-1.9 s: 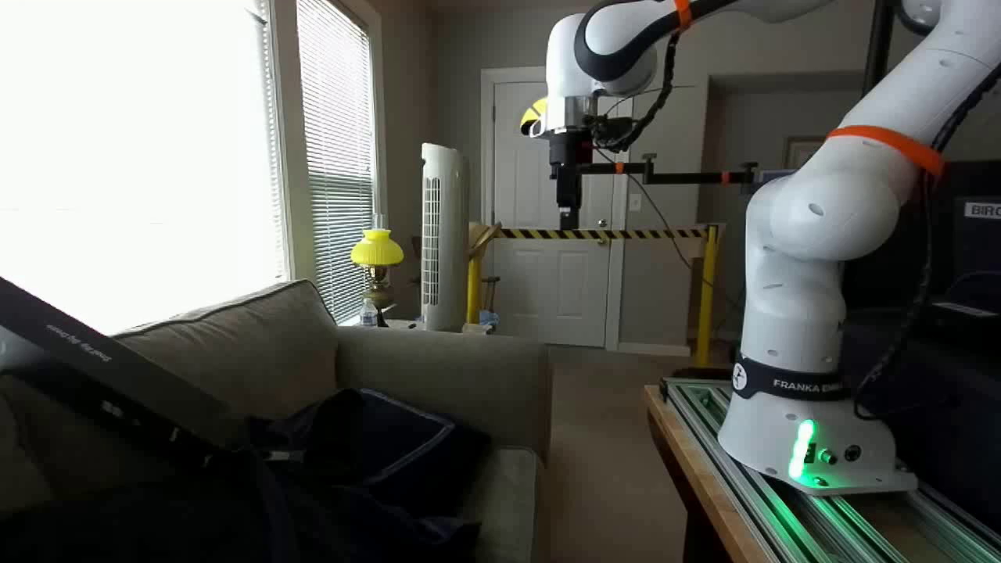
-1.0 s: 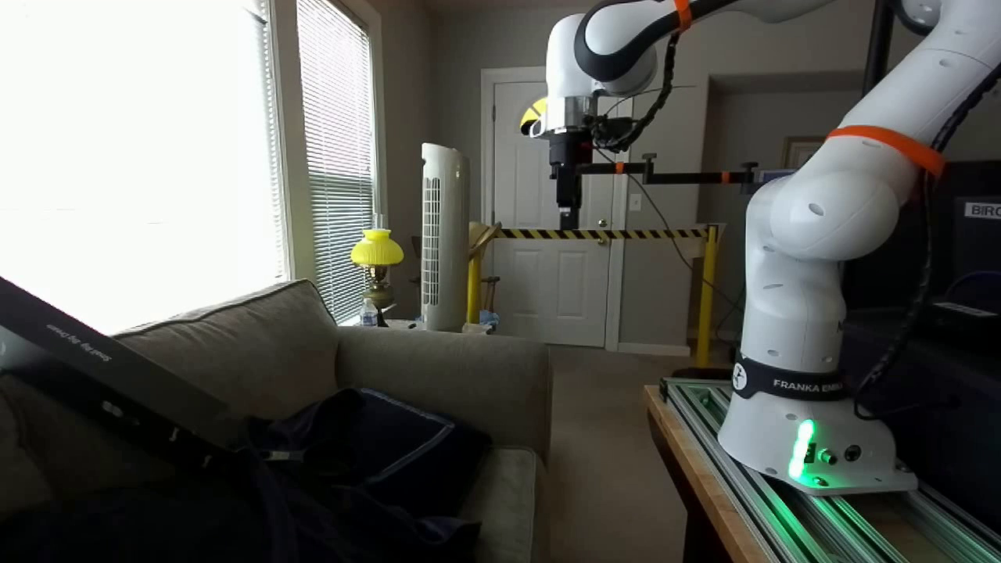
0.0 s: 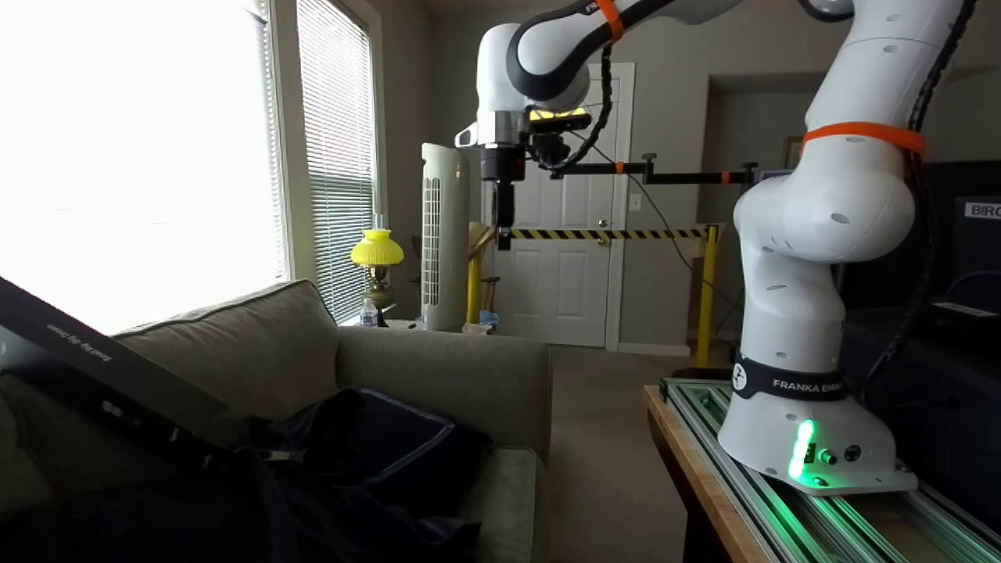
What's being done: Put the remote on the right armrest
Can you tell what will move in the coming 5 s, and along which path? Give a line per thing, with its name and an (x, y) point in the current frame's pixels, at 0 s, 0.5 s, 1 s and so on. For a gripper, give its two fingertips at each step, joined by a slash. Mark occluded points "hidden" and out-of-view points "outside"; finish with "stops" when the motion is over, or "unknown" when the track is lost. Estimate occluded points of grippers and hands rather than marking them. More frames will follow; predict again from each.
gripper: (501, 245)/(504, 251) (432, 243)/(439, 248) (358, 240)/(355, 242) (287, 267)/(259, 272) (279, 270)/(248, 275) (280, 277)/(248, 284) (256, 315)/(221, 330) (217, 339)/(170, 358) (199, 347)/(147, 369) (195, 354)/(144, 381) (190, 361)/(138, 389)

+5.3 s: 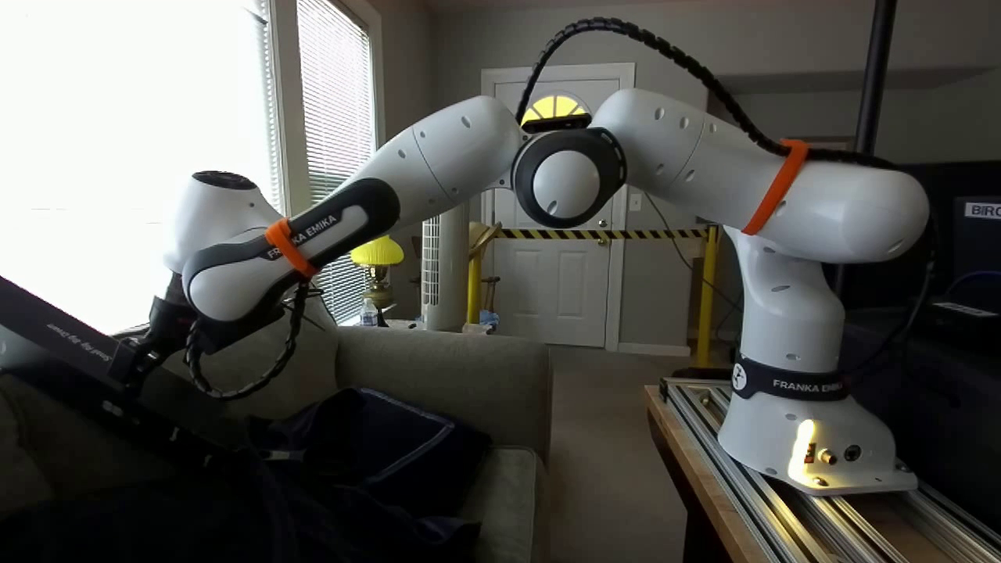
gripper: (188, 364)/(135, 393) (182, 375)/(139, 399) (160, 381)/(146, 389) (140, 345)/(140, 345) (160, 343)/(130, 354) (179, 354)/(119, 380) (180, 370)/(122, 400) (178, 369)/(120, 399) (166, 376)/(103, 408) (169, 370)/(108, 405) (171, 368)/(110, 405)

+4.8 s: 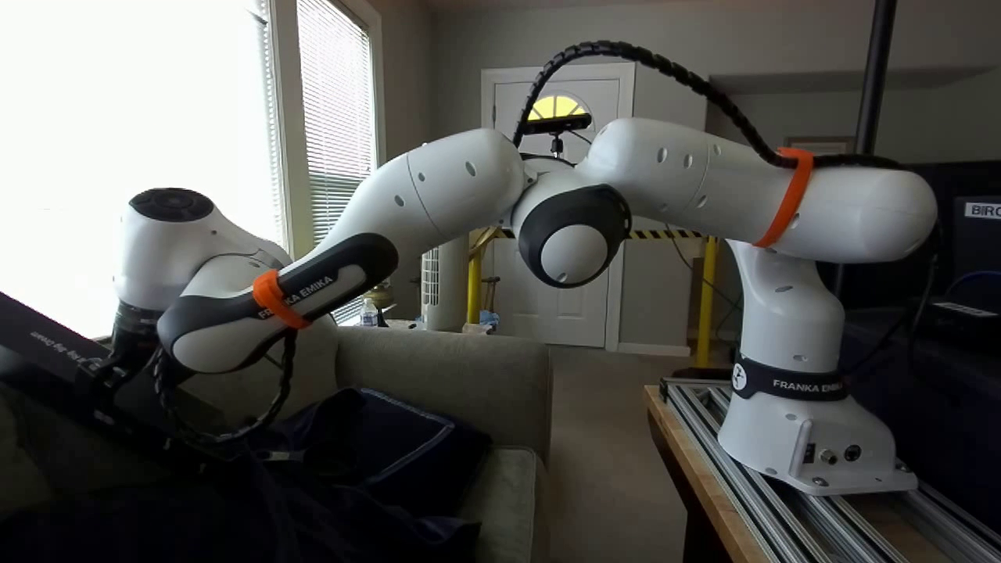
long black box: (88, 386) (91, 388) (93, 389) (87, 369) (107, 323) (202, 305) (269, 300) (332, 299) (368, 311) (368, 309) (378, 280)
gripper: (169, 366)/(108, 401) (179, 372)/(120, 409) (184, 386)/(135, 419) (161, 382)/(114, 409) (167, 317)/(118, 334) (254, 290)/(213, 297) (305, 292)/(268, 293) (352, 296)/(317, 293) (389, 299)/(359, 295) (387, 293)/(359, 286) (399, 258)/(372, 252)

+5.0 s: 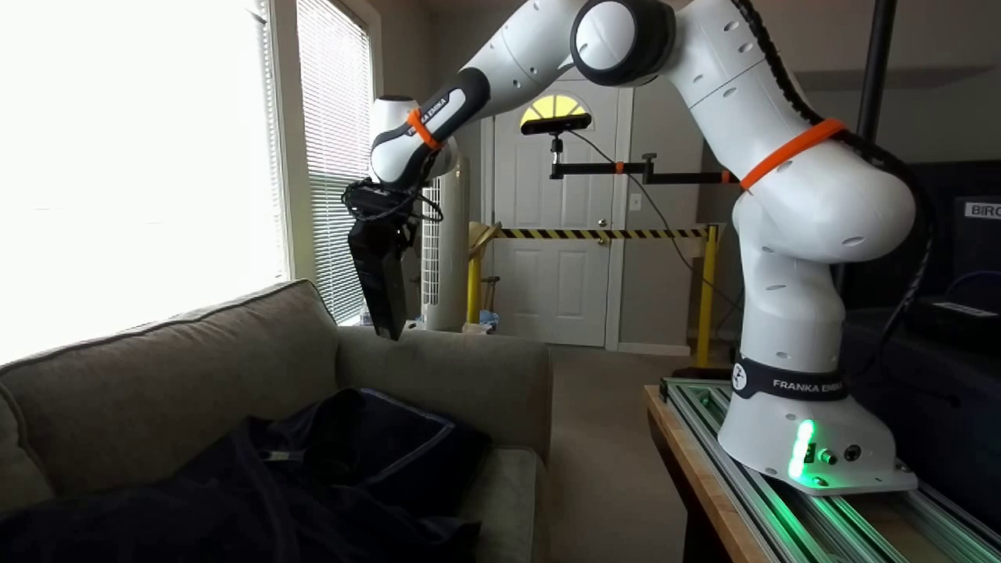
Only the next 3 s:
long black box: (378, 280) (378, 287) (378, 294) (375, 313) (373, 345) (379, 354) (380, 355)
gripper: (399, 258)/(372, 252) (410, 242)/(384, 237) (406, 271)/(380, 269) (391, 302)/(364, 302) (392, 341)/(364, 344) (384, 333)/(348, 334) (328, 273)/(285, 267)

